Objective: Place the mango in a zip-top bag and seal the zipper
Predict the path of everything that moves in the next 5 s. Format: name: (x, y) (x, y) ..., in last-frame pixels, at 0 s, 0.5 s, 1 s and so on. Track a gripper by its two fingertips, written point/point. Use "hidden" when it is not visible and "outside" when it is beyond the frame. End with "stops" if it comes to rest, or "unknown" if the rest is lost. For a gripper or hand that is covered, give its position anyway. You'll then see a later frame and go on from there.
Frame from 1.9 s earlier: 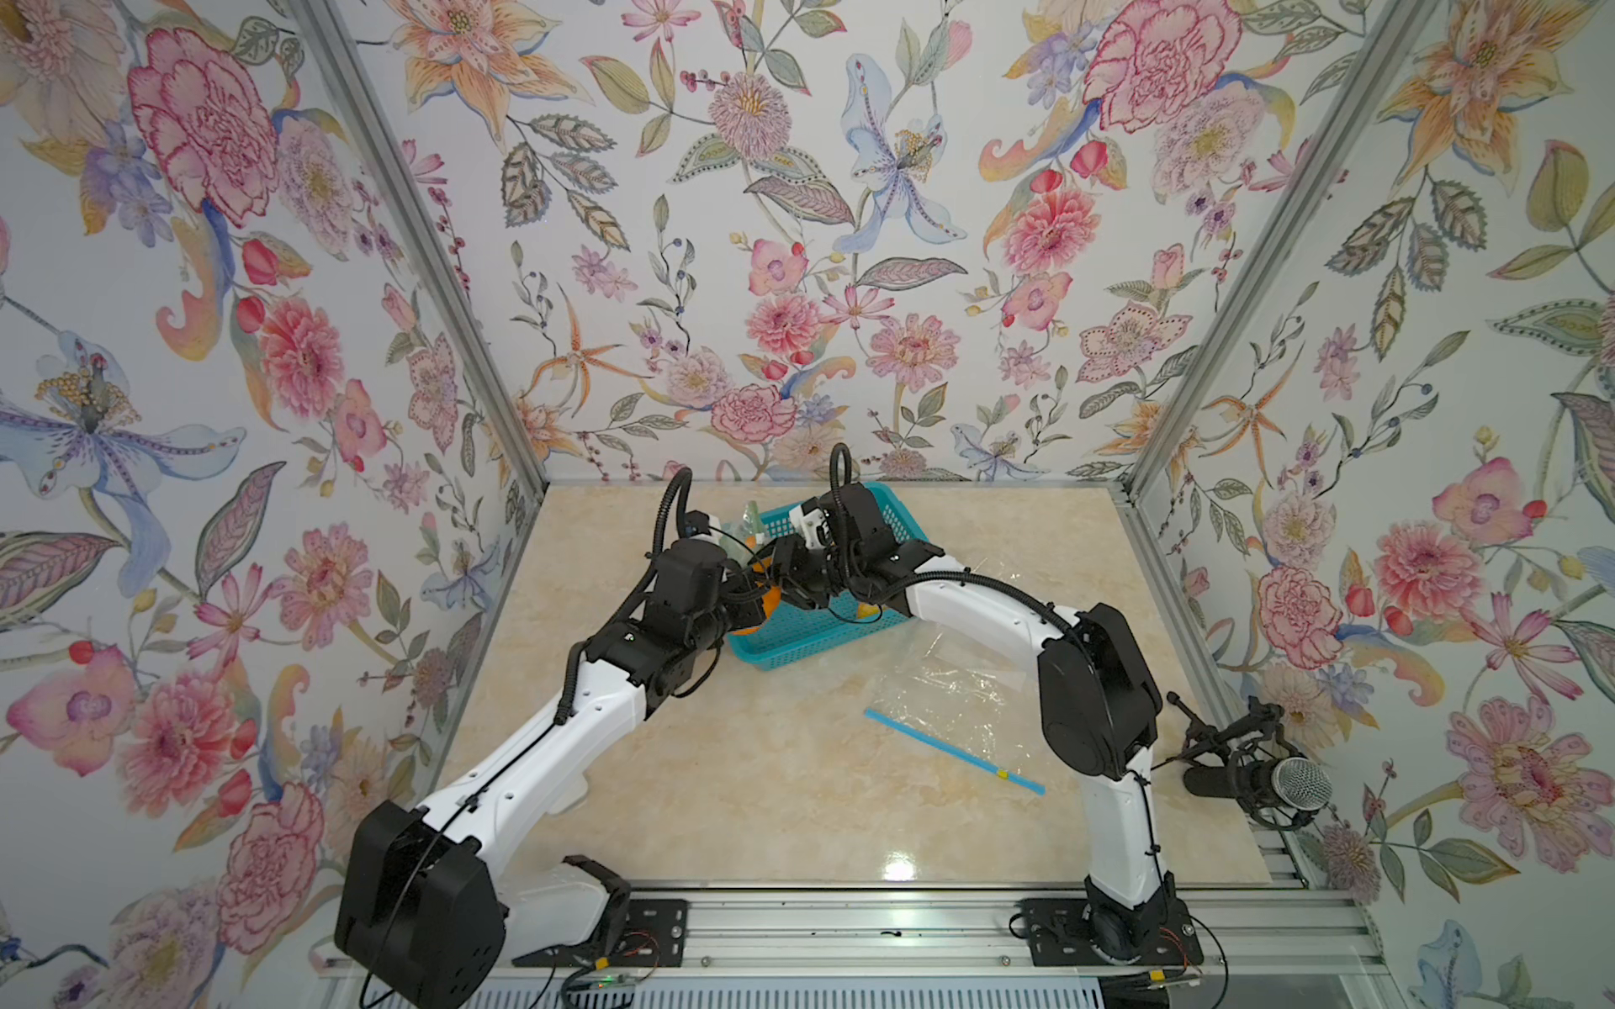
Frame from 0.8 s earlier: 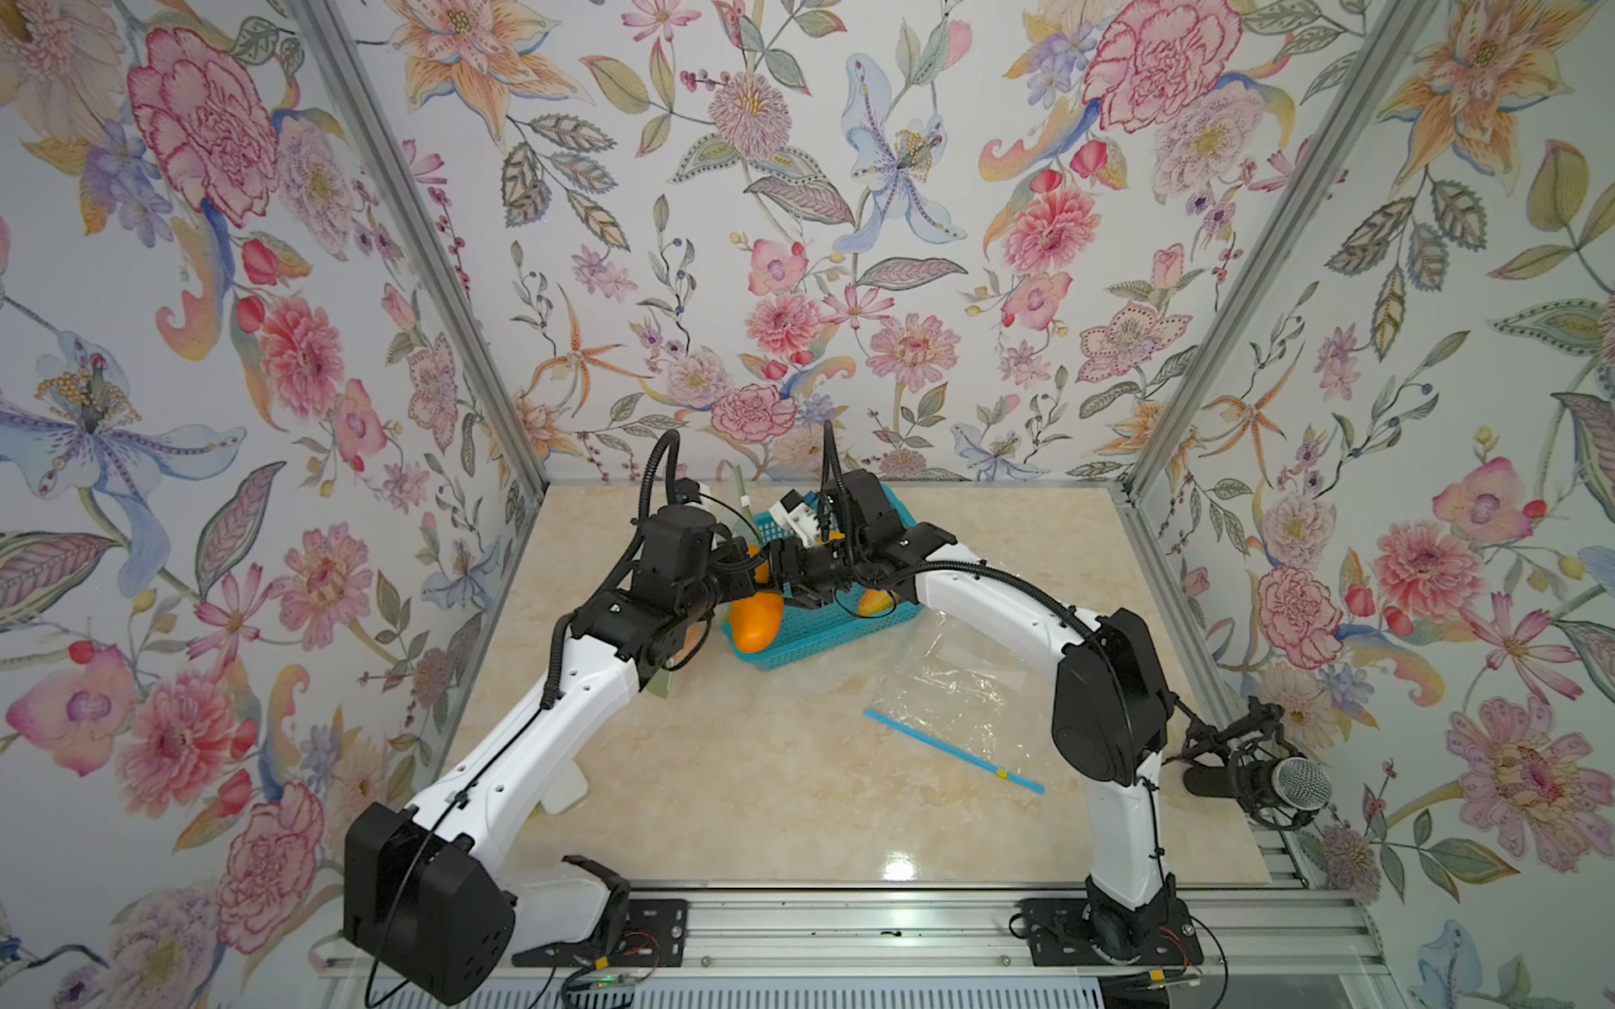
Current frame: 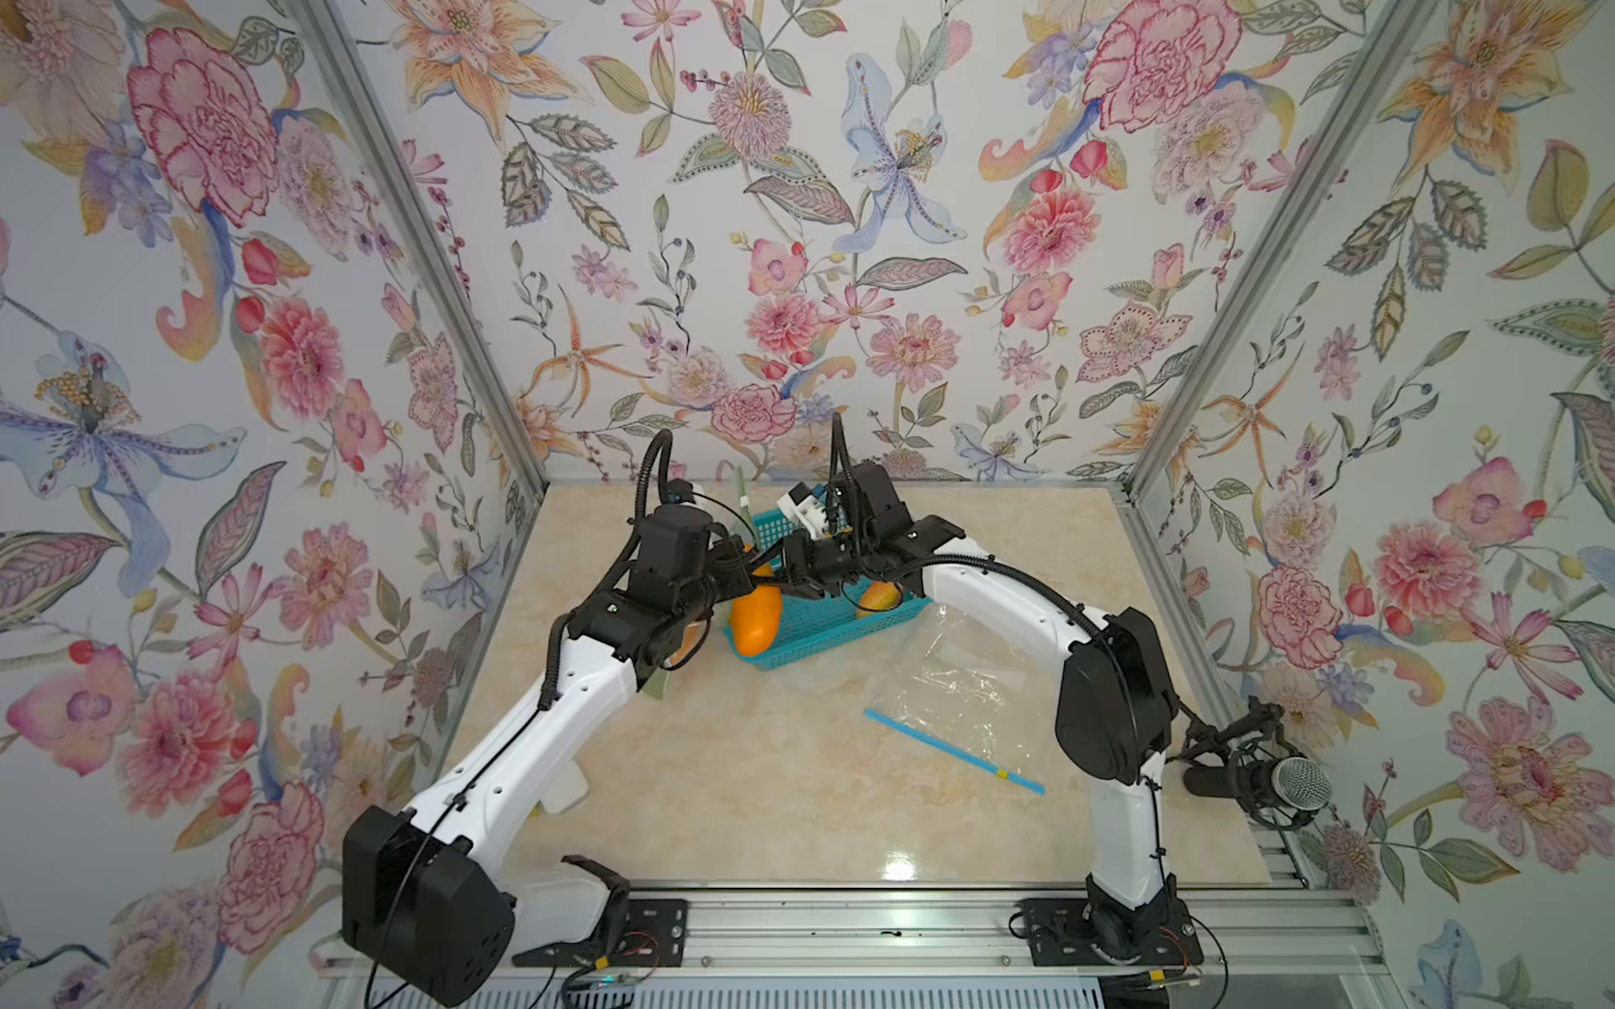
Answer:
orange mango: (755, 618) (745, 592) (744, 586) (748, 593) (738, 599) (732, 593) (728, 584) (722, 581) (725, 580) (731, 552) (696, 647)
robot's left gripper: (742, 554)/(742, 554) (750, 529)/(750, 529) (737, 547)/(737, 546) (743, 557)/(743, 557) (716, 559)/(716, 559) (713, 556)/(713, 555) (713, 553)/(713, 553) (716, 550)/(716, 550) (709, 535)/(710, 534) (708, 515)/(708, 514) (704, 549)/(705, 549)
robot's right gripper: (746, 578)/(759, 585) (736, 547)/(751, 555) (738, 542)/(753, 550) (724, 545)/(748, 556) (726, 549)/(755, 560) (750, 607)/(783, 614) (728, 618)/(747, 623) (719, 552)/(729, 554) (747, 572)/(761, 573) (743, 590)/(758, 588) (718, 563)/(736, 561)

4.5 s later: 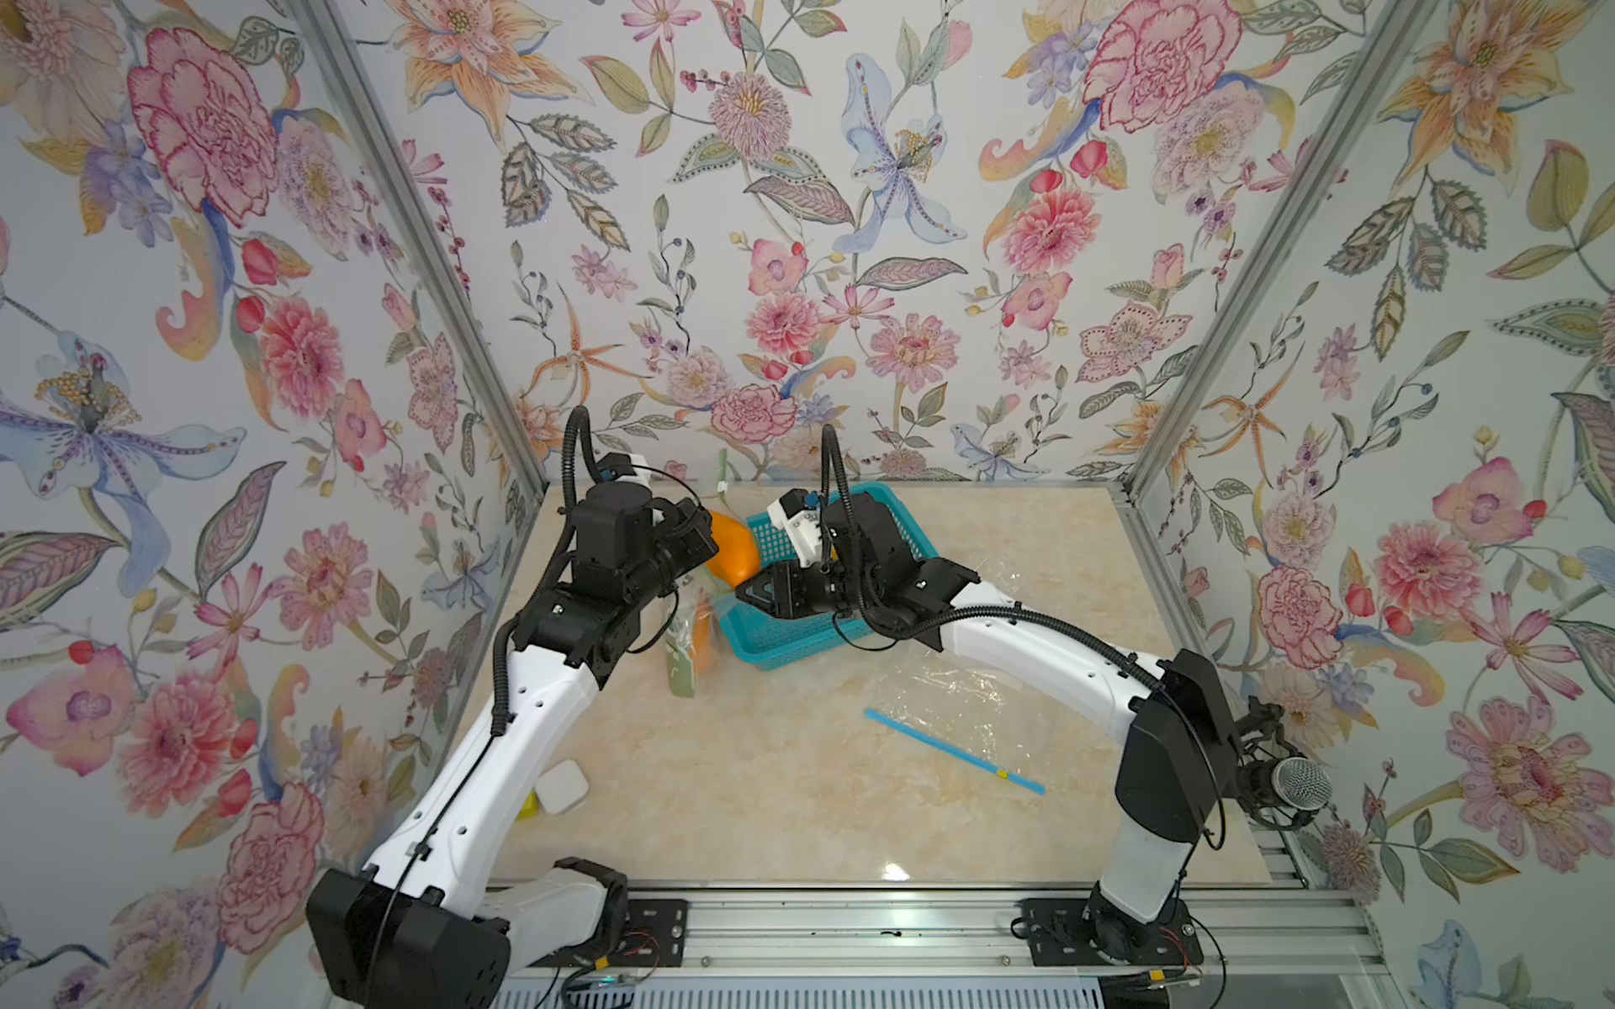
orange mango: (732, 550) (694, 653) (694, 651) (692, 640) (693, 632) (716, 657) (781, 740) (798, 716) stops
zip bag with green cartoon print: (697, 593) (691, 608) (692, 608) (696, 609) (702, 612) (746, 639) (807, 693) (831, 678) stops
robot's left gripper: (708, 515)/(708, 515) (704, 552)/(704, 551) (697, 546)/(697, 546) (695, 540)/(695, 540) (690, 538)/(694, 535) (628, 510)/(657, 486) (649, 583)/(687, 564) (667, 576)/(724, 579) (724, 567)/(762, 593) (751, 566)/(769, 587) (737, 568)/(757, 590)
robot's right gripper: (739, 590)/(754, 588) (721, 568)/(740, 565) (715, 675)/(754, 645) (692, 625)/(737, 599) (720, 590)/(722, 590) (808, 608)/(809, 606) (875, 616)/(876, 614) (917, 619)/(918, 617) stops

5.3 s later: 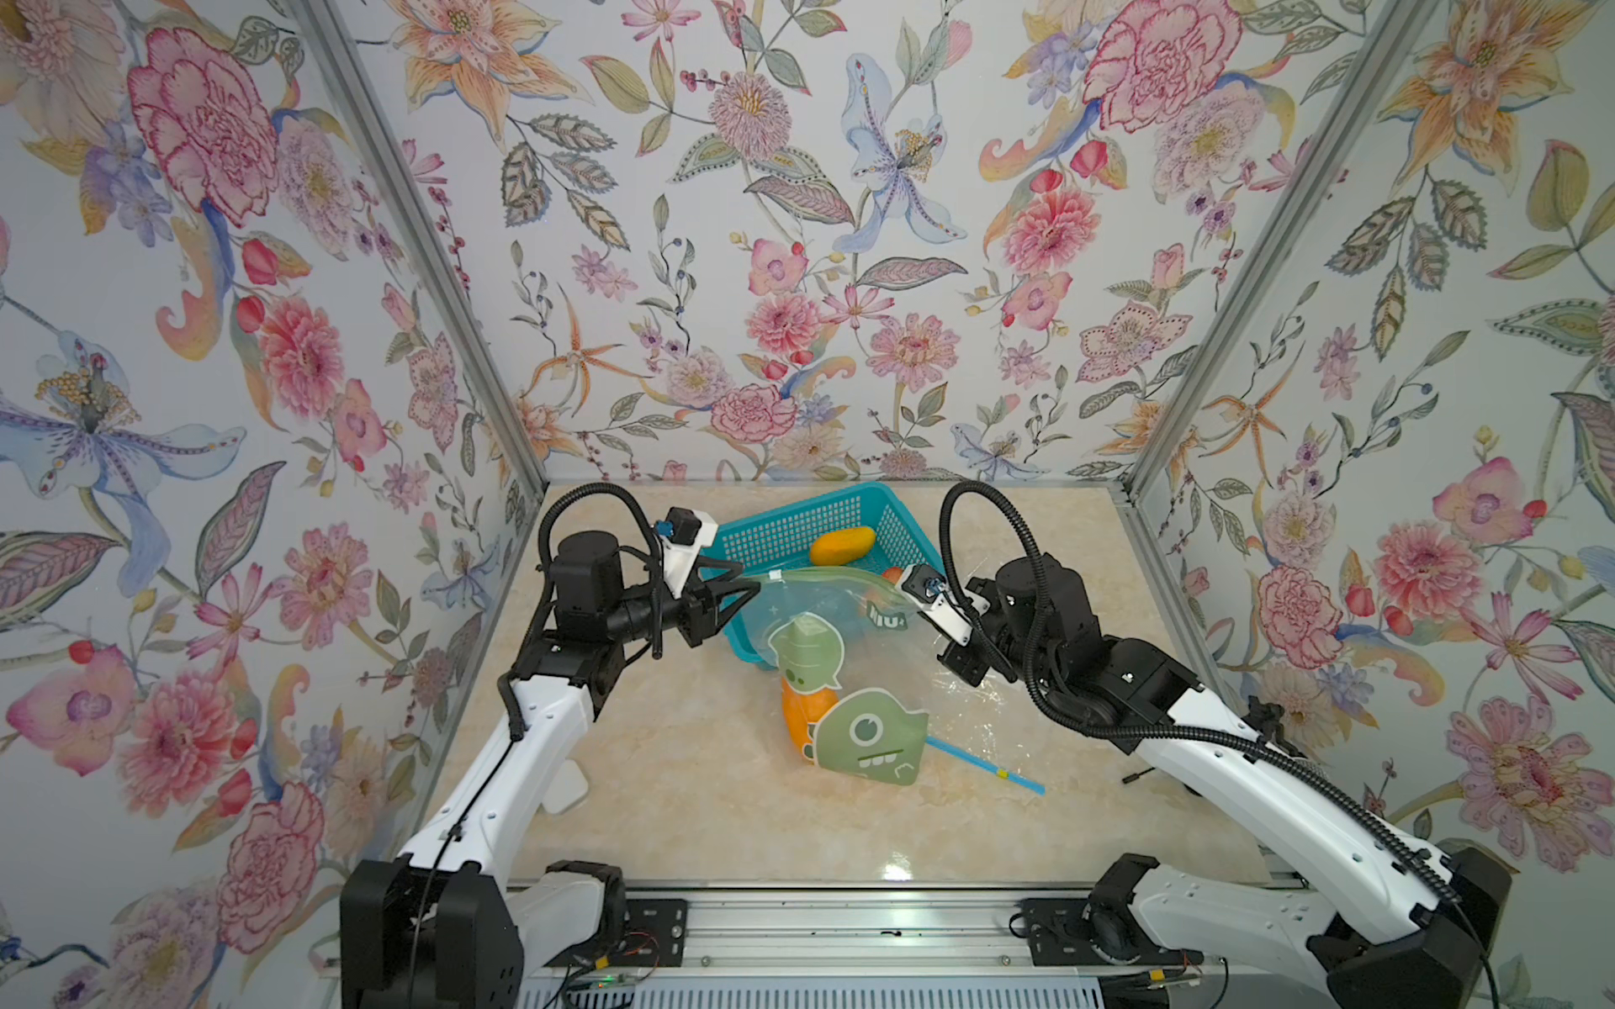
orange mango: (810, 714) (809, 711) (792, 677) (795, 683) (795, 676) (795, 676) (794, 674) (791, 675) (785, 672) (766, 674) (706, 677)
zip bag with green cartoon print: (835, 674) (835, 672) (828, 647) (836, 660) (840, 653) (840, 653) (839, 651) (831, 647) (817, 637) (803, 632) (753, 629)
robot's left gripper: (743, 569)/(759, 587) (755, 579)/(756, 580) (764, 554)/(764, 555) (786, 560)/(786, 561) (789, 561)/(789, 562) (788, 558)/(789, 559) (786, 555)/(786, 556) (765, 545)/(765, 546) (736, 535)/(736, 536) (721, 530)/(722, 531) (668, 522)/(669, 522)
robot's right gripper: (922, 611)/(923, 609) (921, 609)/(922, 607) (920, 580)/(956, 526) (829, 564)/(845, 521) (793, 570)/(802, 538) (795, 564)/(802, 544) (801, 560)/(802, 556) (842, 573)/(843, 569) (894, 581)/(895, 578) (907, 585)/(909, 582) (842, 599)/(843, 597)

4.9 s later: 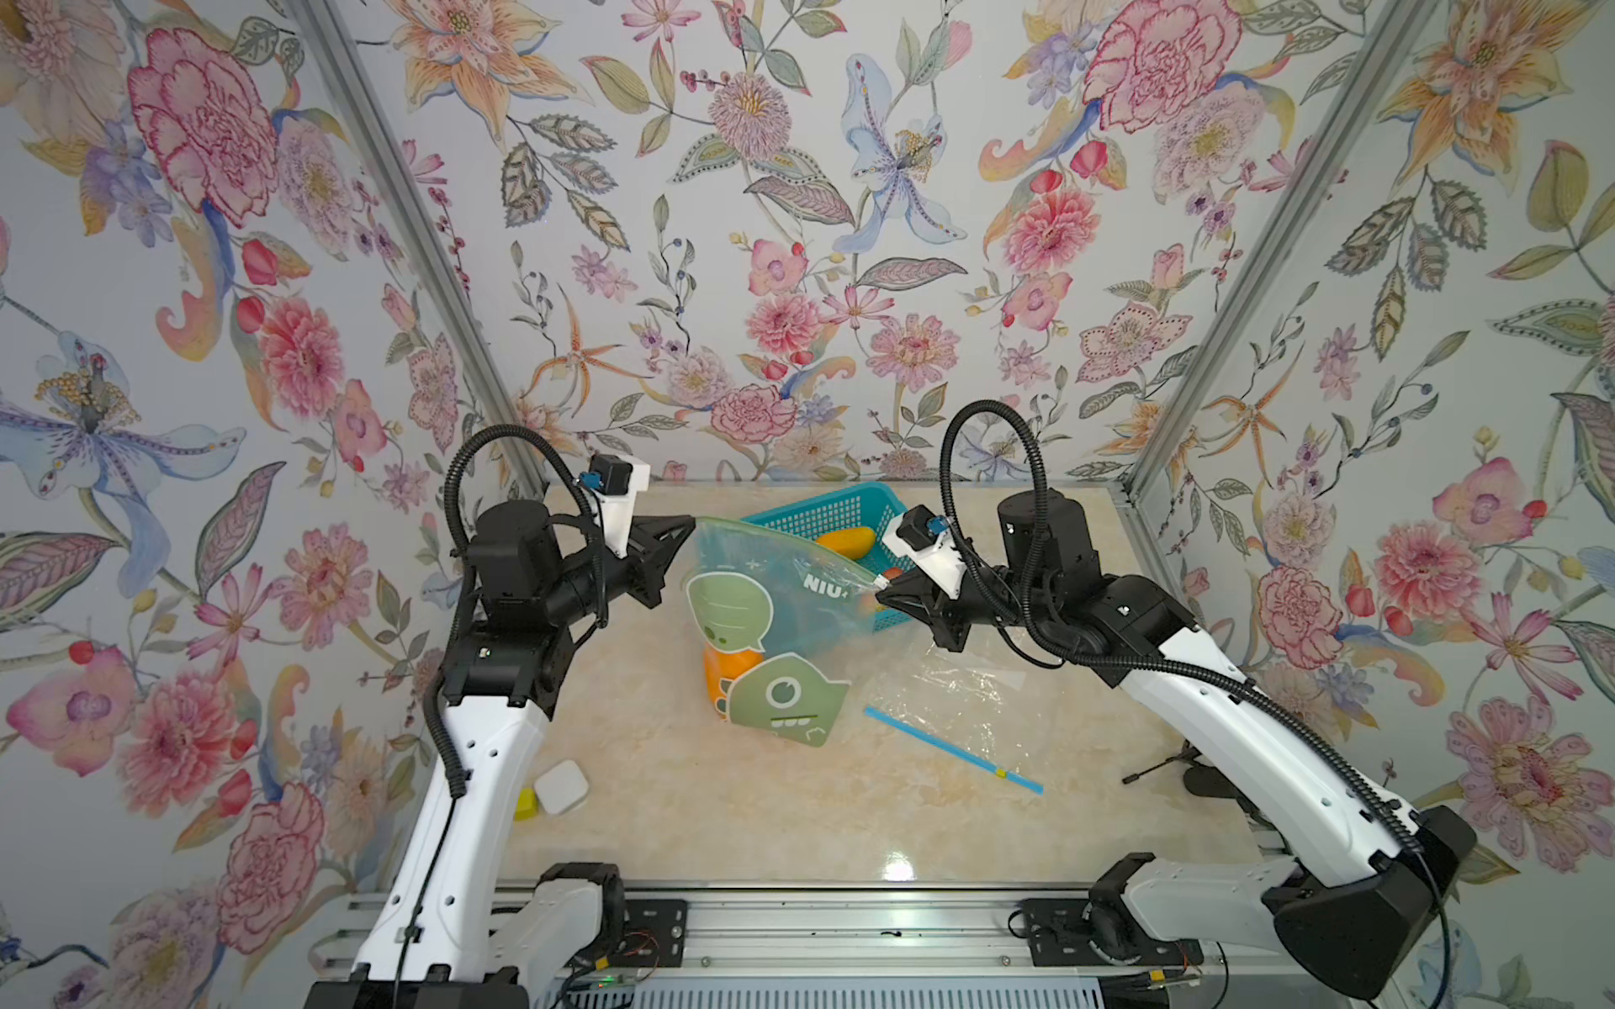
orange mango: (734, 676) (628, 679) (605, 689) (591, 691) (581, 689) (574, 680) (566, 673) (558, 666) stops
zip bag with green cartoon print: (782, 628) (674, 631) (640, 633) (614, 635) (594, 651) (583, 653) (574, 651) (564, 649) stops
clear bag with blue zipper: (977, 694) (977, 694) (977, 694) (977, 694) (977, 694) (977, 694) (977, 694) (977, 694) (988, 693) (1008, 692) (1028, 691)
robot's left gripper: (692, 521)/(693, 521) (591, 544)/(592, 544) (547, 576)/(548, 576) (493, 607)/(494, 607) (457, 659)/(491, 626) (531, 629)/(568, 598) (647, 630)/(695, 607) (656, 609)/(715, 585) stops
robot's right gripper: (878, 595)/(880, 591) (759, 608)/(775, 573) (793, 548)/(837, 511) (873, 542)/(929, 531) (943, 581)/(1000, 587) (965, 655)/(1017, 667) (987, 764)/(1048, 784) (972, 755)/(1034, 765) (946, 749)/(986, 745) (951, 744)/(958, 744) (932, 697)/(938, 698)

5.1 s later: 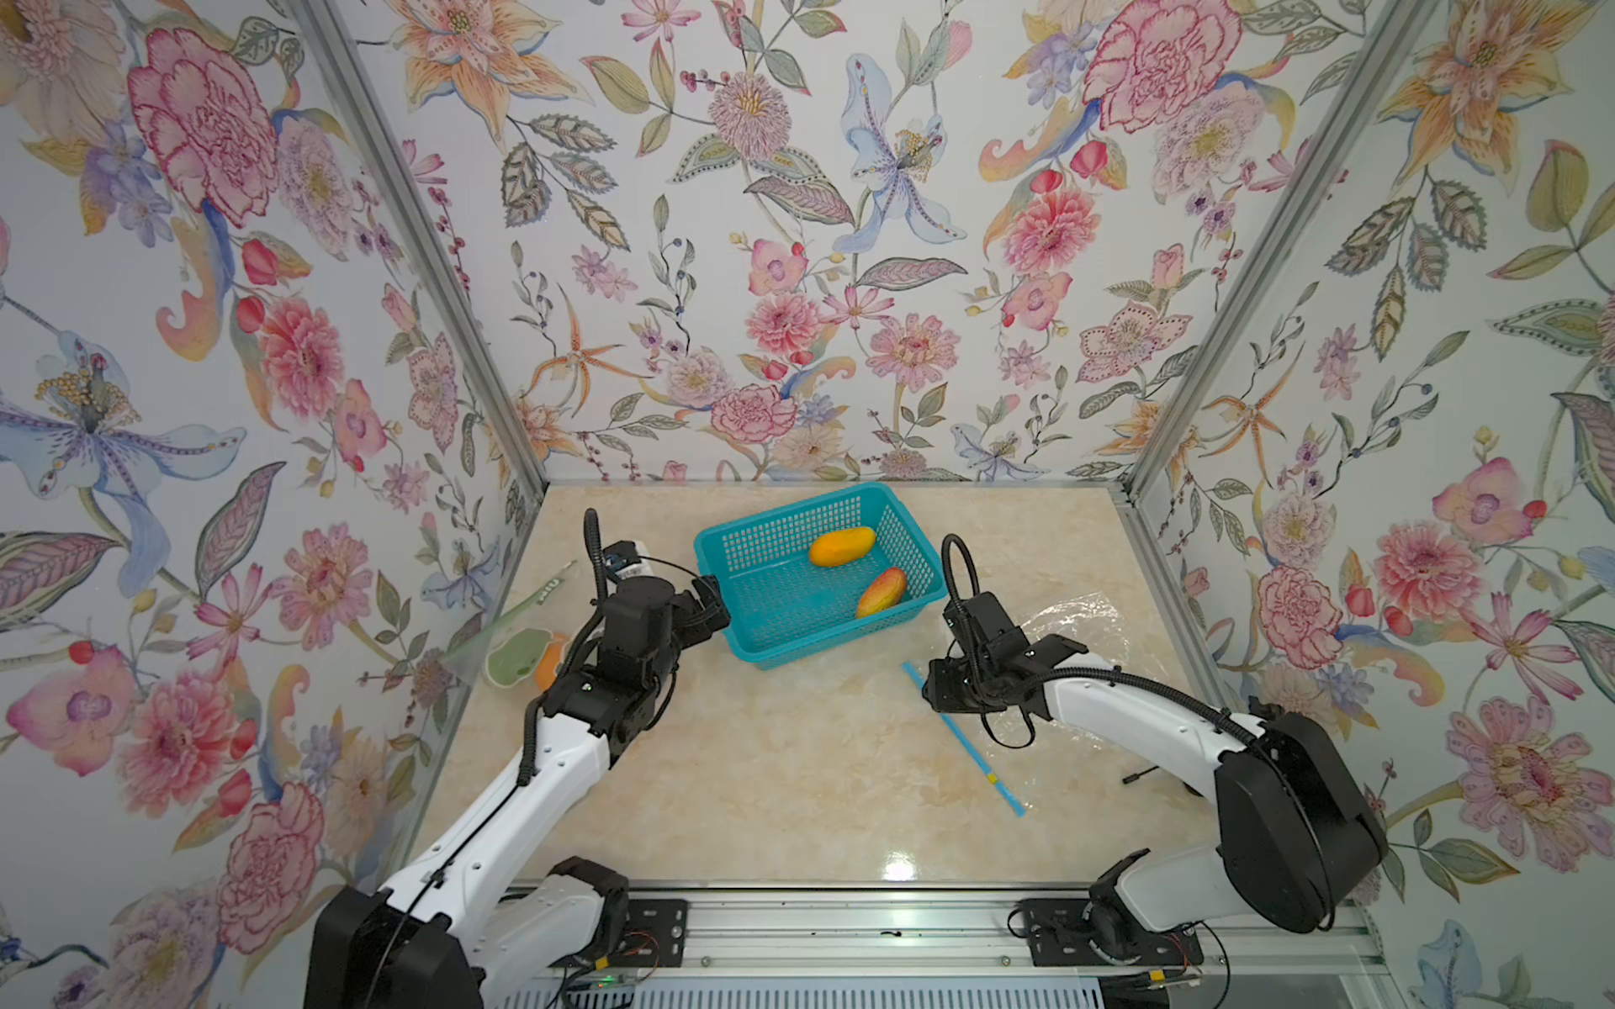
clear bag with blue zipper: (1032, 691) (1034, 691) (1036, 691) (1033, 682) (1026, 679) (1025, 704) (1028, 714) (1019, 700) (1002, 677) (984, 653) (975, 647)
robot's left gripper: (657, 605)/(716, 580) (656, 604)/(715, 579) (656, 604)/(715, 579) (665, 605)/(723, 582) (798, 603)/(855, 600) (813, 605)/(866, 595) (737, 607)/(791, 582) (733, 608)/(787, 584) (737, 609)/(791, 586) (835, 572)/(882, 569) (901, 567)/(927, 570)
robot's right gripper: (926, 693)/(944, 694) (939, 737)/(974, 727) (964, 729)/(966, 729) (964, 701)/(965, 701) (959, 653)/(961, 654) (930, 681)/(951, 680) (920, 744)/(961, 729) (939, 719)/(951, 717) (946, 705)/(948, 705) (937, 619)/(938, 619) (930, 611)/(931, 611)

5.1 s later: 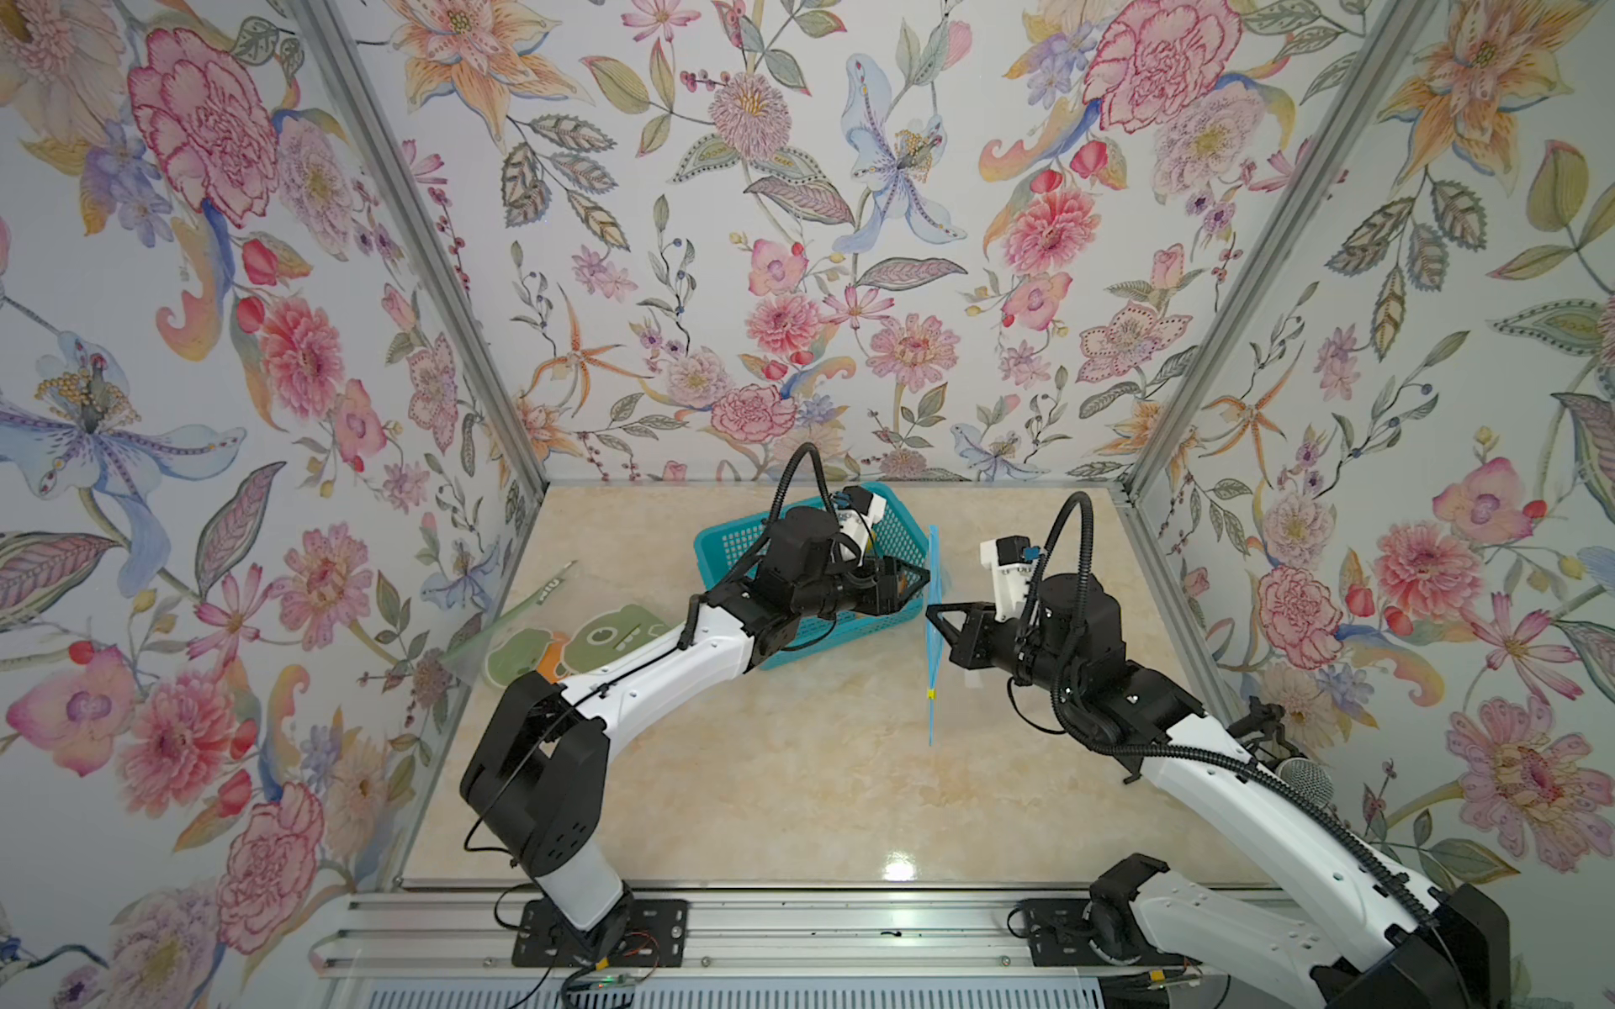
clear bag with blue zipper: (974, 646) (973, 646) (971, 646) (968, 646) (964, 646) (964, 646) (964, 646) (955, 643) (939, 633) (922, 621) (916, 611)
robot's left gripper: (905, 573)/(929, 576) (911, 582)/(929, 585) (900, 568)/(921, 572) (917, 581)/(934, 584) (925, 591)/(935, 593) (910, 594)/(923, 596) (916, 594)/(925, 596) (925, 595)/(926, 595) (903, 588)/(903, 588) (889, 572)/(889, 572) (888, 562)/(889, 562)

